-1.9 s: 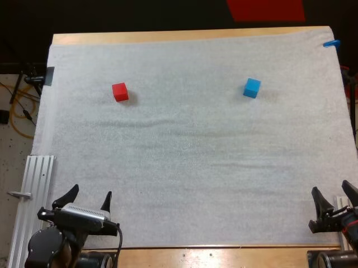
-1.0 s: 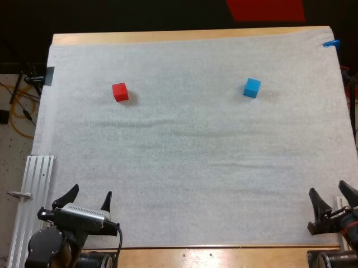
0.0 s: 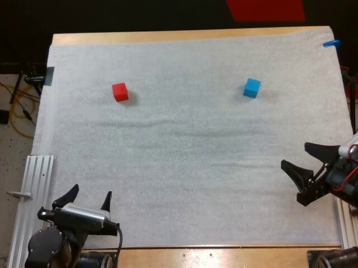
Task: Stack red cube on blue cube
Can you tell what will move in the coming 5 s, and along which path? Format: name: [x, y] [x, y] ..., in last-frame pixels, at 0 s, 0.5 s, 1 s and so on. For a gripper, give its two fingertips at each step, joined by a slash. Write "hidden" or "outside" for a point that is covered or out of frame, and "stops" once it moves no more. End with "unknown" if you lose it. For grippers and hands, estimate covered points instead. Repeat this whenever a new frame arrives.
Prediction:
red cube: [120, 92] [120, 92] [120, 92] [120, 92] [120, 92] [120, 92] [120, 92] [120, 93] [122, 95] [127, 108] [127, 123]
robot's left gripper: [79, 190]/[108, 194] [49, 183]/[83, 182] [52, 124]/[62, 123] [48, 68]/[48, 68] [71, 54]/[71, 54] [94, 63]/[94, 63] [111, 64]/[111, 64] [112, 67]/[113, 67] [117, 79]/[117, 79] [129, 89]/[129, 89] [132, 108]/[132, 108]
robot's right gripper: [297, 163]/[291, 146] [295, 148]/[295, 147] [295, 142]/[295, 142] [293, 143]/[293, 143] [293, 142]/[293, 142] [293, 145]/[293, 145] [290, 144]/[290, 144] stops

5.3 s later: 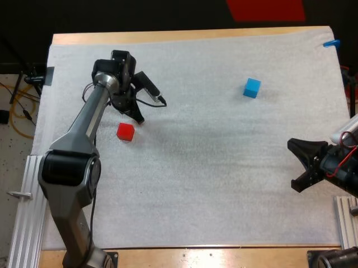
red cube: [125, 132] [128, 133] [132, 134] [159, 149] [186, 164] stops
robot's left gripper: [128, 106]/[128, 106] [115, 117]/[115, 117] [126, 130]/[126, 130] [157, 140]/[157, 140] [187, 151]/[187, 151] [165, 124]/[165, 124] [137, 152]/[137, 152] [116, 196]/[116, 196] [110, 199]/[116, 204] [107, 196]/[120, 207] [107, 196]/[120, 207]
robot's right gripper: [290, 143]/[290, 143] [289, 138]/[289, 138] [290, 137]/[290, 137] [290, 135]/[290, 135] [290, 135]/[290, 135] [291, 134]/[291, 134] [287, 136]/[287, 136] [270, 156]/[270, 156] [236, 165]/[231, 161] [212, 149]/[198, 136] [192, 155]/[177, 137]

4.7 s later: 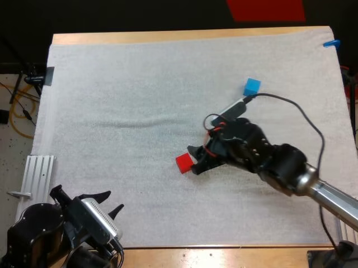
robot's left gripper: [107, 196]/[120, 207] [107, 196]/[120, 207] [107, 196]/[120, 207] [107, 196]/[120, 207] [107, 196]/[120, 207] [118, 181]/[131, 193] stops
robot's right gripper: [204, 150]/[188, 134] [192, 159]/[175, 141] [192, 168]/[175, 151] [192, 168]/[179, 155] [185, 152]/[174, 141] [232, 110]/[224, 96] [270, 80]/[264, 64] [261, 71]/[254, 56] [259, 81]/[252, 68] [256, 86]/[248, 73] [257, 83]/[250, 70]

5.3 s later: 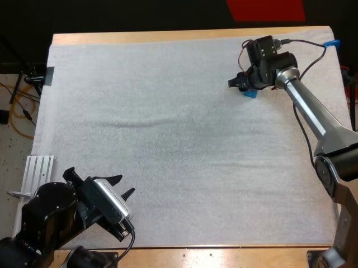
robot's left gripper: [119, 180]/[132, 191] [120, 177]/[133, 188] [83, 121]/[101, 124] [63, 104]/[81, 105] [63, 104]/[80, 104] [53, 117]/[73, 118] [57, 167]/[77, 170] [67, 209]/[85, 210] [69, 197]/[86, 198] [80, 193]/[96, 193] [80, 192]/[96, 193]
robot's right gripper: [256, 86]/[247, 69] [262, 70]/[252, 51] [269, 49]/[261, 27] [310, 35]/[306, 10] outside outside outside outside [342, 183]/[346, 168] [334, 190]/[337, 174] [335, 195]/[337, 178]

